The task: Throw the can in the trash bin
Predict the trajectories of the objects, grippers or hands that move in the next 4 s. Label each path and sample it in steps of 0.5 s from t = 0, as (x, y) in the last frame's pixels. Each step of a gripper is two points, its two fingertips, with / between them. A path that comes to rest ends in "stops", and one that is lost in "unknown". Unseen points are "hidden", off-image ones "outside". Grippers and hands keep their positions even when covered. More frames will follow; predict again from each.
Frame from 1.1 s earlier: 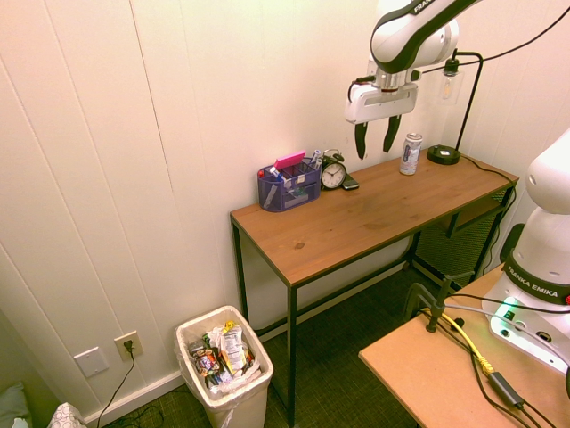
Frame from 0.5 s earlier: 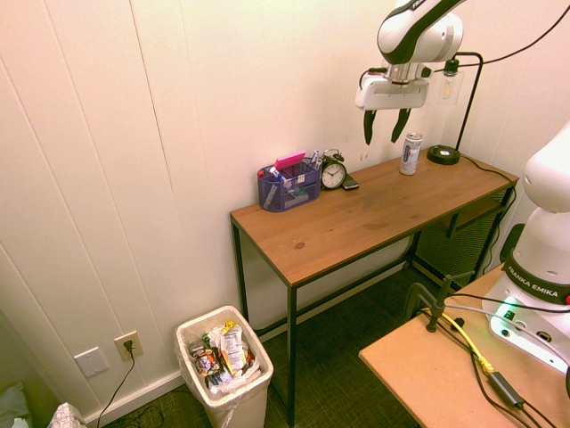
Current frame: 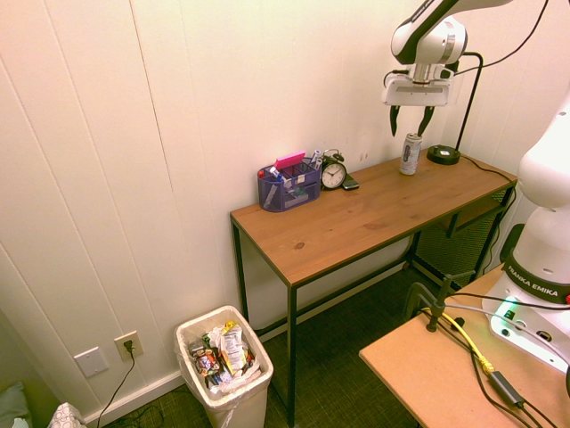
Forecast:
silver drink can: (411, 154) (411, 154) (411, 154) (409, 153) (408, 149) (407, 128) (355, 152) (270, 201) (237, 226)
robot gripper: (394, 136)/(419, 136) (396, 141)/(420, 141) (399, 145)/(422, 145) (402, 146)/(418, 146) (402, 141)/(419, 141) (403, 120)/(419, 119) (351, 148)/(367, 137) (264, 197)/(285, 182) (227, 221)/(248, 209)

